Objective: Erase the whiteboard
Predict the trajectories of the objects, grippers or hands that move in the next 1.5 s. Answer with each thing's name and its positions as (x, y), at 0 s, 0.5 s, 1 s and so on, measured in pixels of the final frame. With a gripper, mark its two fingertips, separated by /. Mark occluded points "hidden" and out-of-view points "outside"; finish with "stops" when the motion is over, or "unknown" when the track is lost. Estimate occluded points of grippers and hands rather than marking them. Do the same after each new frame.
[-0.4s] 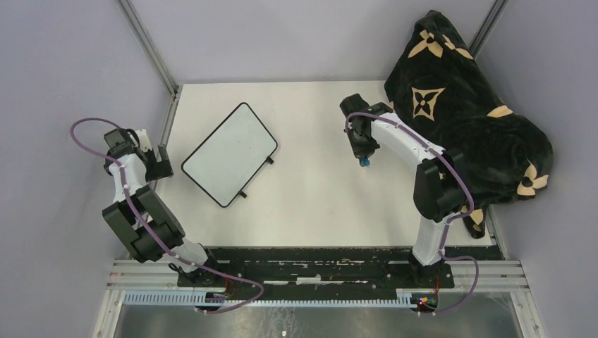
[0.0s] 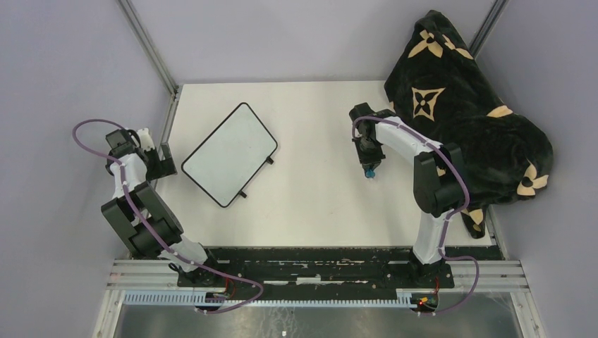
robot's right gripper: (368, 171)/(370, 170) (359, 171)/(375, 168) (360, 163)/(377, 160) (363, 159)/(383, 156)

